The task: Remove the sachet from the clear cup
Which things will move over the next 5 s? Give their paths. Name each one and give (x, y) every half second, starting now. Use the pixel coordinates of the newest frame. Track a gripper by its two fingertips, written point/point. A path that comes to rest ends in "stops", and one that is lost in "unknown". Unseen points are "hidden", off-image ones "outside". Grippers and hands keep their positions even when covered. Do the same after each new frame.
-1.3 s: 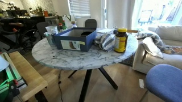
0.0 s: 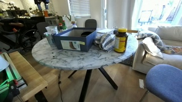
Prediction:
silver sachet: (52, 31) (52, 31) (52, 31) (52, 31) (52, 31) (52, 31) (52, 30) (51, 29) (51, 22) (50, 8) (56, 3)
black robot gripper: (40, 10)/(47, 9) (44, 16)/(51, 15) (48, 22)/(55, 21) (50, 26)/(57, 25) (50, 27)/(55, 26) (51, 28)/(54, 27) (51, 27)/(52, 26) (49, 25)/(51, 25) (49, 24)/(50, 24) outside outside

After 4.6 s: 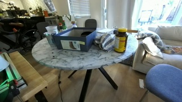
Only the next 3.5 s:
silver sachet: (50, 5) (58, 3) (66, 1) (68, 2) (74, 9) hidden hidden hidden
black robot gripper: outside outside outside outside (71, 5)/(73, 5) (73, 7)/(75, 7) (75, 10)/(77, 10) (76, 12)/(78, 12)

